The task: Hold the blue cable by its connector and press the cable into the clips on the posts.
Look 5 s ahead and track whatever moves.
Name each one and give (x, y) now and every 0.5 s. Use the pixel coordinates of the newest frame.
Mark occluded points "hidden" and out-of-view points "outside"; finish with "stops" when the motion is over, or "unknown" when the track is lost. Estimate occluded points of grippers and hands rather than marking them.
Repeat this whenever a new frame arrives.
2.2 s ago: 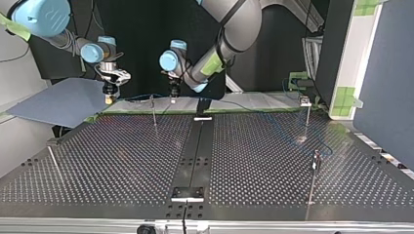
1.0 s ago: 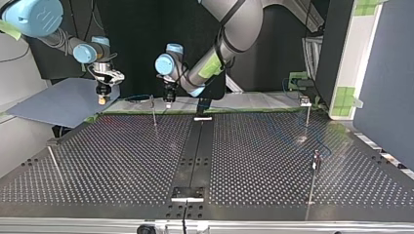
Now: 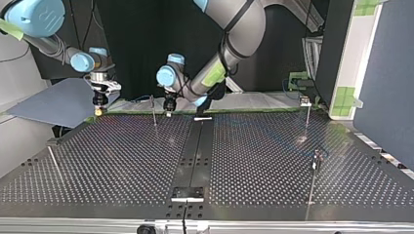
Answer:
blue cable: (235, 120) (235, 121) (235, 123) (235, 122) (235, 116) (236, 108) (237, 99) stops
robot's left gripper: (169, 116) (175, 120) (173, 120) (174, 119) (174, 116) (172, 104) (165, 98) (162, 80) (155, 85) (158, 87) (157, 89)
robot's right gripper: (102, 112) (105, 118) (105, 120) (106, 120) (107, 120) (109, 119) (112, 115) stops

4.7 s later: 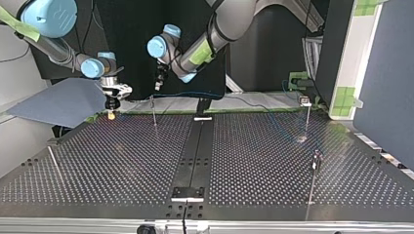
robot's left gripper: (159, 86) (158, 91) (160, 92) (161, 92) (161, 92) (165, 91) (165, 91) (170, 82) (166, 75) (153, 76) (153, 80)
robot's right gripper: (115, 115) (115, 115) (116, 115) (116, 115) (117, 115) (115, 110) (123, 101) (126, 91) stops

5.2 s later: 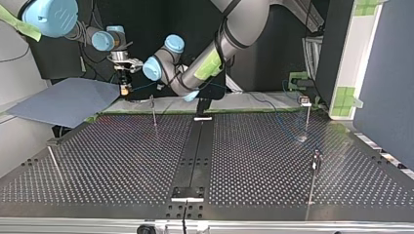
robot's left gripper: (161, 85) (158, 90) (165, 86) (171, 82) (178, 76) (177, 74) (175, 72) (171, 78) (174, 79) (177, 81) (181, 84)

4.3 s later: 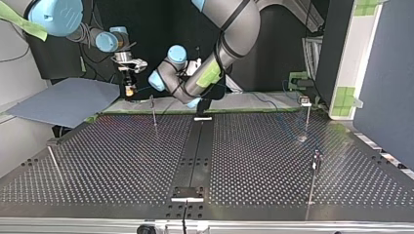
robot's left gripper: (176, 80) (179, 83) (182, 83) (183, 83) (184, 84) (180, 87) (172, 84) (174, 76) (166, 80) (164, 88) (165, 97)
robot's right gripper: (133, 92) (133, 92) (133, 92) (134, 92) (135, 92) (130, 93) (125, 94) (120, 98) (116, 100) (114, 101) (113, 103)

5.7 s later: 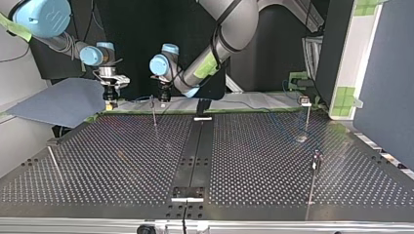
robot's left gripper: (164, 106) (163, 107) (165, 106) (163, 102) (159, 107) (160, 108) (160, 101) (159, 100) (163, 94) (161, 97) (159, 98)

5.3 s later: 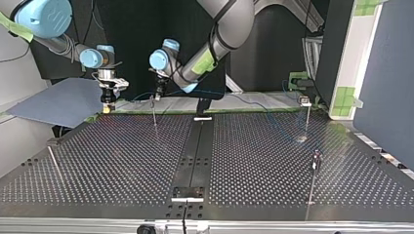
blue cable: (235, 96) (235, 108) (235, 114) (235, 116) (234, 119) (234, 122) (234, 121) (234, 121) (234, 119) (234, 109) (234, 106)
robot's left gripper: (158, 99) (171, 113) (168, 113) (171, 116) (172, 114) (174, 116) (174, 117) (172, 118) (169, 113) (163, 109) (160, 102)
robot's right gripper: (110, 110) (111, 110) (109, 112) (108, 113) (107, 117) (106, 120) (103, 124) (103, 125) (104, 124) (106, 124) (108, 124)

